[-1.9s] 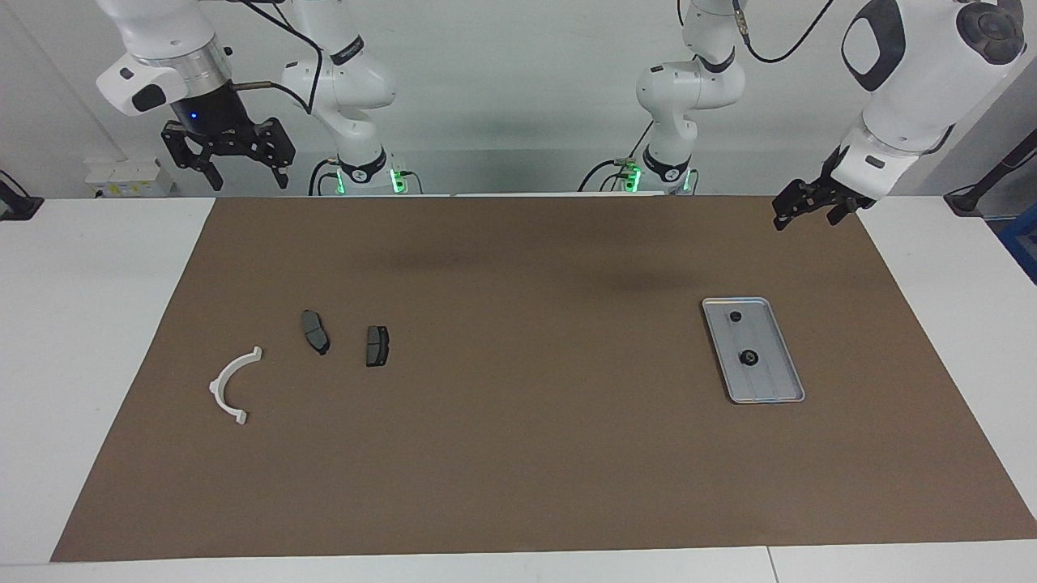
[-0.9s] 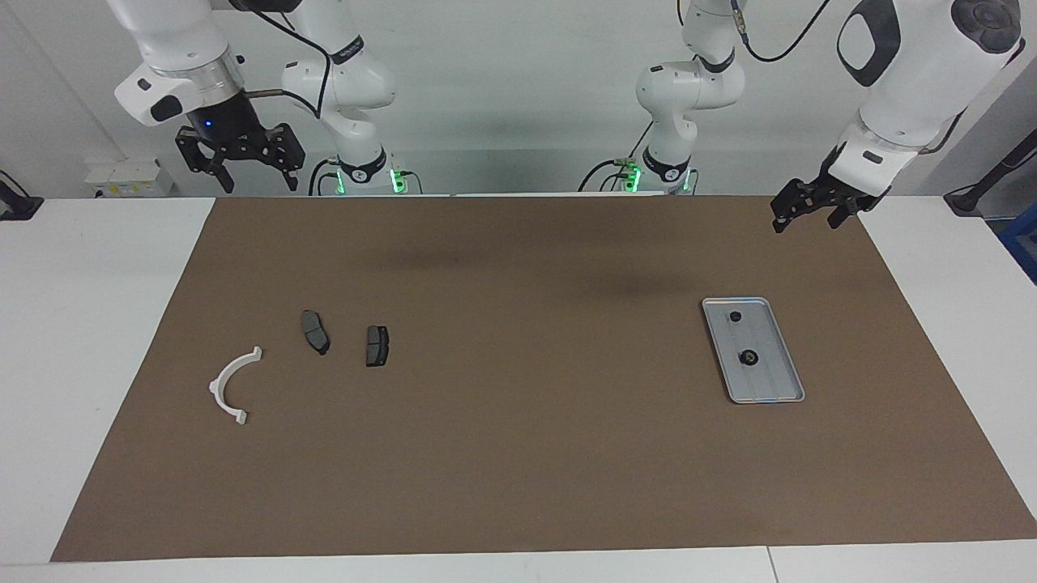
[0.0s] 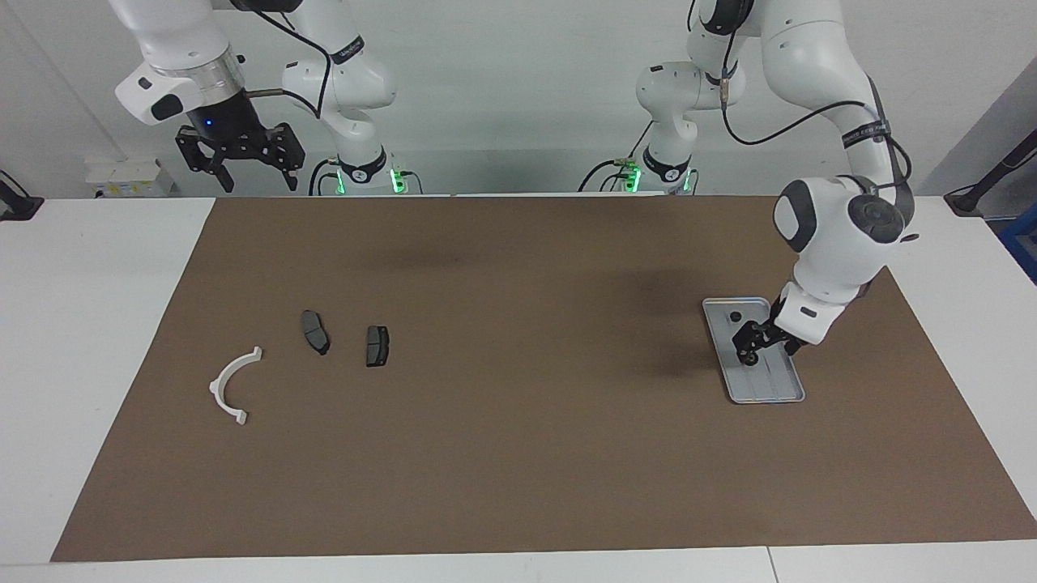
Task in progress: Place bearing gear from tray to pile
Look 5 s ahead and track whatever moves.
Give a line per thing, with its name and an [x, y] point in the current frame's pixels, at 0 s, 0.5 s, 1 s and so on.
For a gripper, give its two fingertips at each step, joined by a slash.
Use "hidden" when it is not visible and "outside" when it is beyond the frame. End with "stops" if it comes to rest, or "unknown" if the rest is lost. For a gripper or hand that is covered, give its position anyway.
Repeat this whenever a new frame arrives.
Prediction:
large black bearing gear: [749, 356] [749, 356] [749, 356] [749, 356] [749, 356] [749, 356] [742, 355] [682, 346] [560, 330] [539, 327] [540, 327]
robot's left gripper: [742, 364]/[785, 357] [744, 360]/[784, 352] [740, 360]/[773, 353] [734, 358]/[766, 352] [737, 361]/[766, 356] [742, 361]/[763, 357] [737, 356]/[752, 353] [606, 341]/[619, 333] [533, 330]/[546, 323] [533, 334]/[546, 327] [537, 334]/[569, 316]
robot's right gripper: [231, 188]/[290, 187] [230, 189]/[289, 188] [230, 189]/[289, 188] [235, 190]/[294, 188] [242, 193]/[301, 190] [281, 202]/[336, 205] [322, 224]/[373, 228] [353, 235]/[402, 241] stops

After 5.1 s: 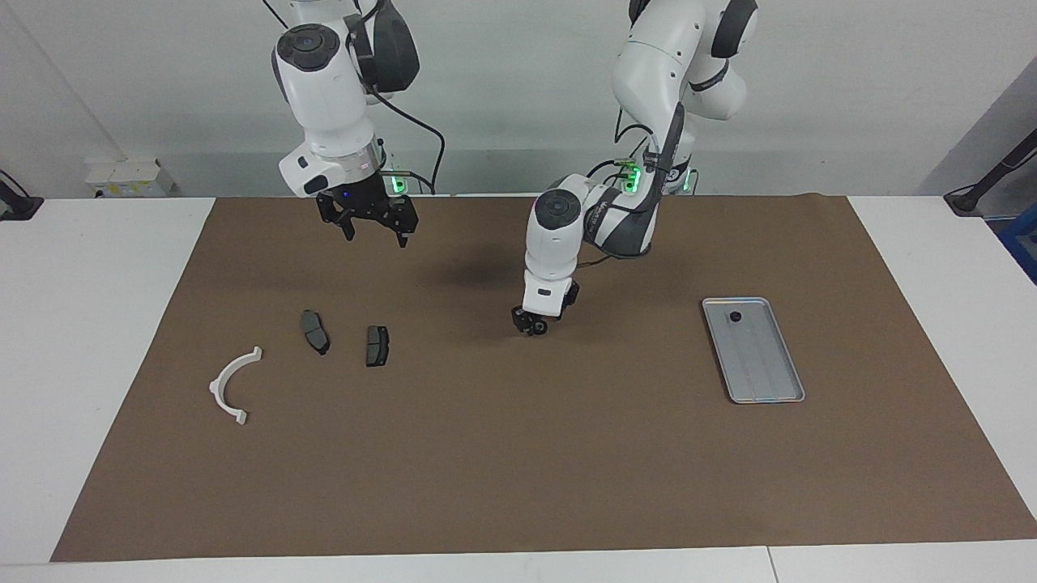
large black bearing gear: [540, 327] [540, 327] [540, 327] [540, 327] [540, 327] [540, 327] [540, 327] [540, 327] [537, 327] [506, 321] [421, 324]
small black bearing gear: [736, 316] [736, 316] [736, 316] [736, 316] [736, 316] [736, 316] [736, 316] [736, 316] [734, 316] [719, 317] [654, 323]
robot's left gripper: [552, 332]/[588, 314] [676, 312]/[716, 301] [725, 315]/[767, 312] [723, 316]/[756, 313] [725, 317]/[753, 312] [723, 316]/[750, 312] [725, 318]/[749, 314] [724, 320]/[747, 316] [729, 320]/[739, 318] [713, 324]/[723, 321] [579, 332]/[588, 327]
robot's right gripper: [353, 237]/[402, 243] [393, 237]/[439, 246] [466, 259]/[508, 272] [511, 292]/[550, 308] [521, 327]/[558, 343] [524, 330]/[555, 343] [524, 325]/[554, 339] [535, 326]/[550, 333] [534, 326]/[548, 332] [472, 311]/[490, 315] [332, 347]/[353, 344]

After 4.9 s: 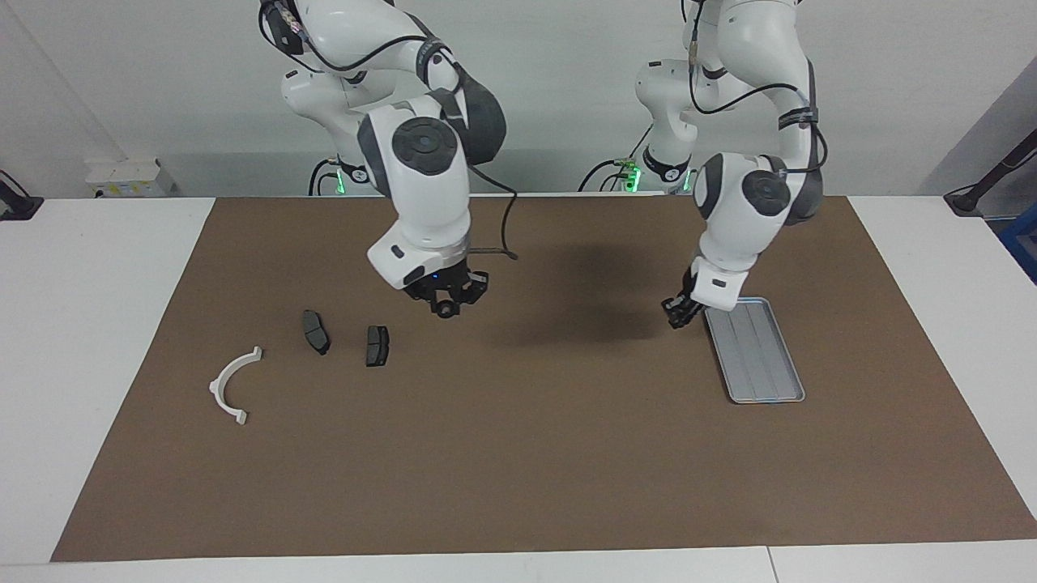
large black bearing gear: [444, 309] [333, 379] [307, 409] stops
small black bearing gear: [676, 321] [570, 334] [550, 338] stops
robot's left gripper: [605, 329]/[614, 324] [547, 343]/[556, 338] [549, 345]/[557, 339] [583, 347]/[616, 324] [730, 278]/[770, 258] [769, 251]/[811, 235] [767, 249]/[811, 237] [769, 250]/[813, 238] [774, 252]/[818, 240] [772, 248]/[816, 236] [783, 229]/[829, 217]
robot's right gripper: [361, 332]/[381, 330] [302, 396]/[321, 392] [296, 416]/[314, 412] [297, 416]/[323, 410] [365, 357]/[415, 359] [498, 299]/[542, 313] [533, 322]/[573, 338] [534, 336]/[574, 351] [533, 341]/[570, 355] [538, 338]/[570, 351] [551, 341]/[562, 346]

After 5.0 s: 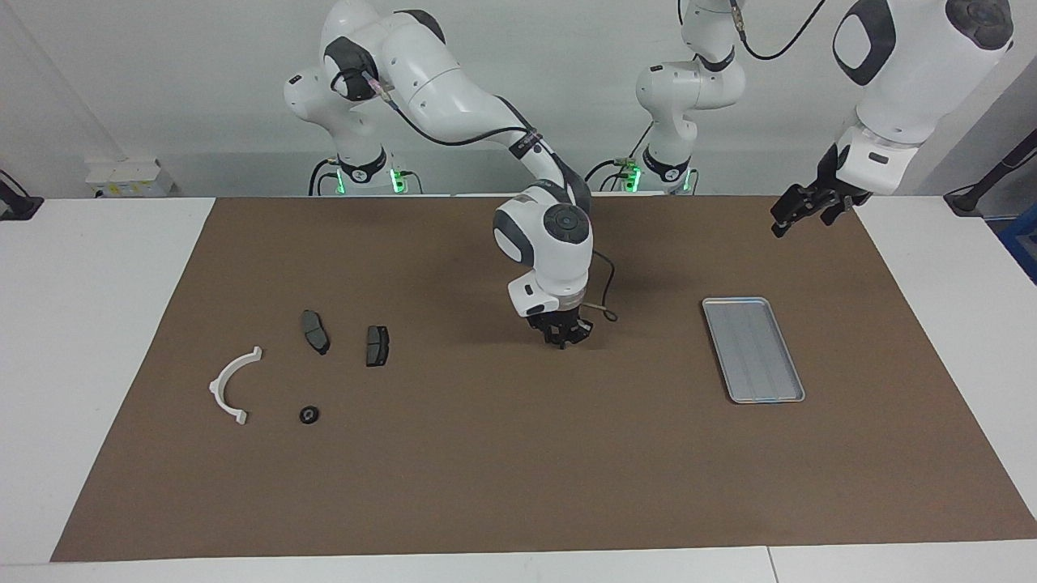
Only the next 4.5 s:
small black bearing gear: [553, 338] [479, 354] [405, 369] [360, 399] [351, 413] stops
robot's right gripper: [551, 341]/[562, 345] [530, 340]/[541, 343] [402, 370]/[415, 370] [335, 416]/[348, 413] [345, 419]/[357, 416] [337, 419]/[370, 412] [313, 409]/[364, 399] [282, 374]/[337, 366] [251, 258]/[313, 251] [230, 202]/[291, 198]

